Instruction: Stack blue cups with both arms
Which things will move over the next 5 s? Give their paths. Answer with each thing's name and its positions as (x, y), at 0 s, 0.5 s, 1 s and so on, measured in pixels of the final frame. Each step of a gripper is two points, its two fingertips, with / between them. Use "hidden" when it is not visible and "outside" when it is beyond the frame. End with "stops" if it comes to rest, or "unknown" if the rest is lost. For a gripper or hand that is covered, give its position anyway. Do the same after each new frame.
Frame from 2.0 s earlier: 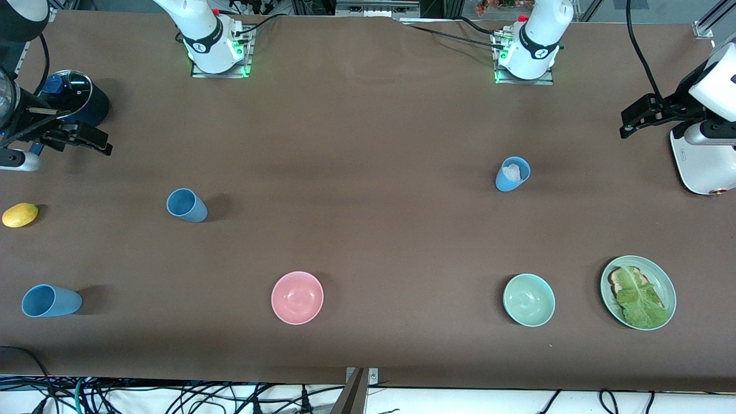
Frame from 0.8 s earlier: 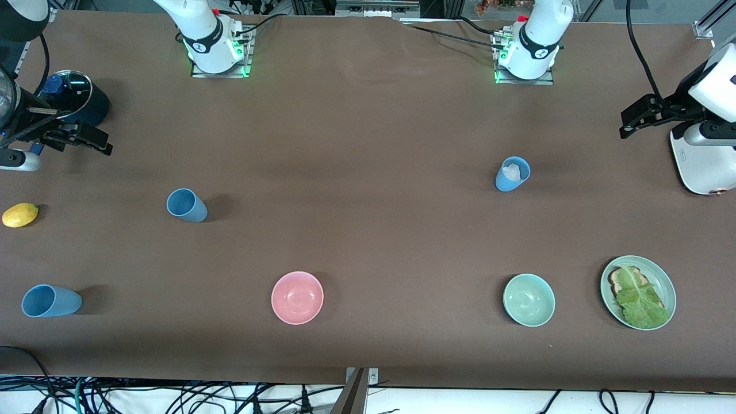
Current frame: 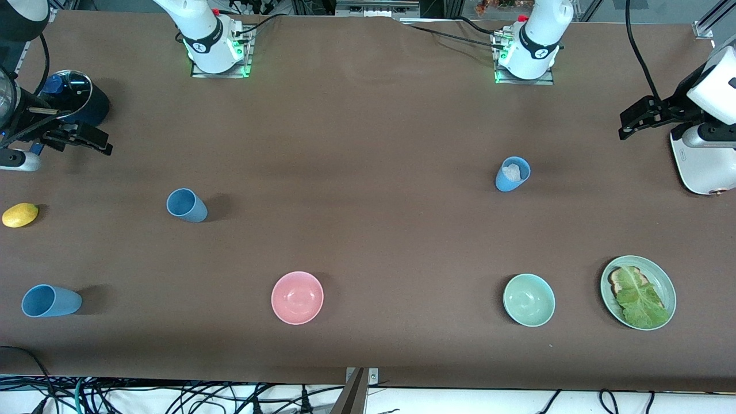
robot's left gripper: (622, 135)/(671, 135) (622, 135)/(671, 135) (622, 135)/(670, 135) (619, 139)/(667, 139) (619, 139)/(667, 139) (609, 161)/(653, 161) (584, 190)/(625, 191) (569, 204)/(607, 205) (554, 206)/(589, 207) (537, 194)/(570, 195) (529, 179)/(562, 180)
robot's right gripper: (65, 148)/(108, 152) (65, 148)/(108, 152) (65, 148)/(108, 152) (65, 148)/(108, 152) (65, 148)/(108, 152) (65, 148)/(108, 152) (66, 147)/(108, 151) (66, 147)/(108, 151) (66, 147)/(109, 152) (66, 148)/(109, 152) (82, 156)/(123, 159)

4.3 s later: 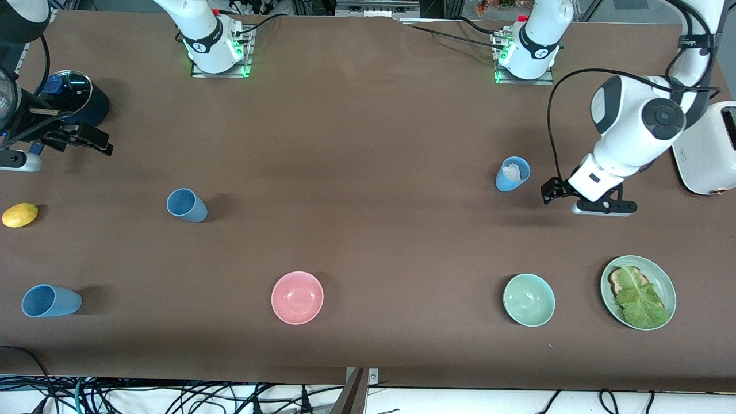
empty blue cup: (186, 206) (186, 206) (186, 206) (186, 206) (186, 206) (186, 206) (186, 206) (185, 206) (182, 206) (190, 198) (198, 192)
blue cup with white contents: (513, 174) (513, 174) (513, 174) (513, 174) (513, 174) (512, 174) (511, 174) (509, 173) (506, 172) (484, 169) (454, 163)
robot's left gripper: (546, 201)/(580, 202) (530, 185)/(563, 186) (525, 172)/(558, 173) (520, 163)/(551, 165) (517, 165)/(547, 166) (512, 168)/(541, 168) (506, 169)/(525, 168) (513, 170)/(515, 170) (514, 172)/(515, 172) (501, 173)/(503, 173) (463, 163)/(465, 162)
robot's right gripper: (66, 148)/(109, 152) (69, 150)/(112, 154) (109, 170)/(149, 171) (149, 202)/(185, 201) (171, 207)/(203, 207) (180, 202)/(211, 202) (188, 202)/(210, 202) (197, 203)/(199, 203) (190, 200)/(192, 200) (187, 189)/(189, 189) (206, 184)/(208, 184)

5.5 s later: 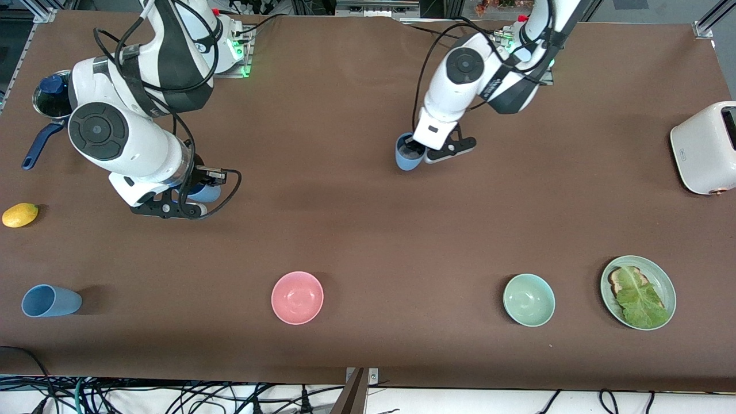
empty blue cup: (201, 191) (201, 191) (201, 191) (220, 185) (252, 180) (299, 175) (317, 172) (334, 171) (356, 179) (371, 184) (374, 181)
blue cup with white contents: (409, 152) (386, 166) (376, 181) stops
robot's left gripper: (420, 151)/(422, 151) (396, 163)/(398, 162) (385, 179)/(387, 178) (384, 183)/(385, 182) (380, 190)/(391, 183) (384, 194)/(405, 181) (387, 191)/(409, 177) (454, 200)/(481, 188) (517, 200)/(550, 191) (575, 194)/(614, 190) (613, 184)/(657, 184)
robot's right gripper: (208, 183)/(210, 183) (209, 182)/(211, 183) (209, 182)/(211, 182) (218, 179)/(220, 180) (256, 170)/(258, 171) (309, 178)/(311, 178) (324, 173)/(326, 174) (338, 170)/(340, 170) (371, 173)/(373, 174) (383, 179)/(385, 180) (385, 173)/(387, 174)

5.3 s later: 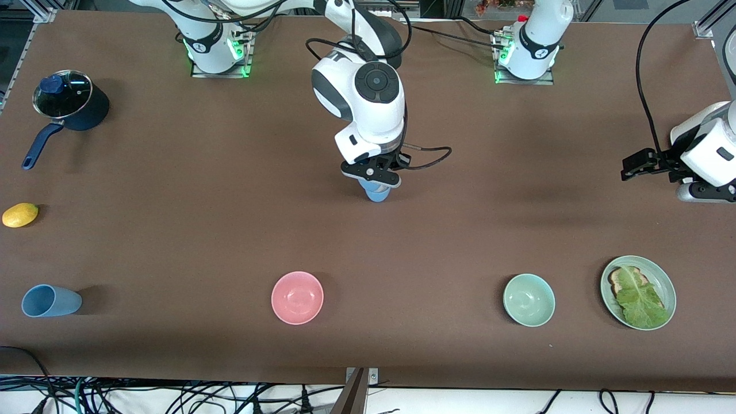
robot's left gripper: (624, 176)/(669, 177) (626, 170)/(671, 172) (627, 155)/(672, 156) (620, 151)/(665, 154) (622, 151)/(668, 153) (626, 148)/(673, 151) (628, 146)/(676, 149) (624, 144)/(672, 147) (617, 144)/(664, 146) stops
robot's right gripper: (382, 171)/(384, 171) (386, 169)/(388, 169) (388, 170)/(390, 170) (388, 171)/(390, 172) (385, 173)/(396, 175) (367, 168)/(400, 175) (327, 177)/(365, 181) (268, 204)/(307, 205) (199, 213)/(240, 217) (109, 196)/(150, 202) (47, 156)/(92, 162)

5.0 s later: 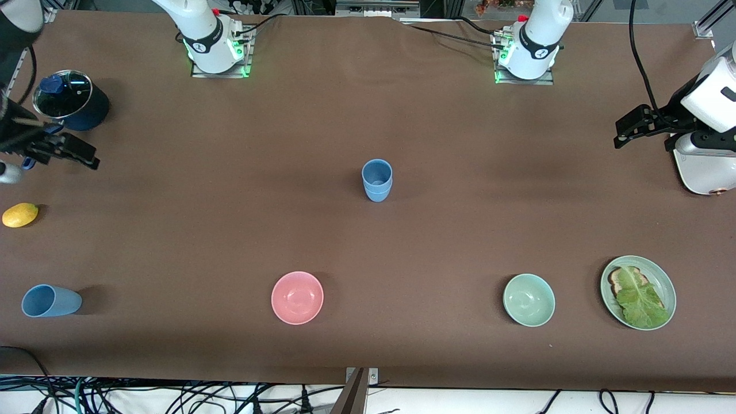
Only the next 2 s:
robot's right gripper: (50, 160)/(95, 165) (48, 141)/(92, 146) (56, 137)/(98, 142) stops

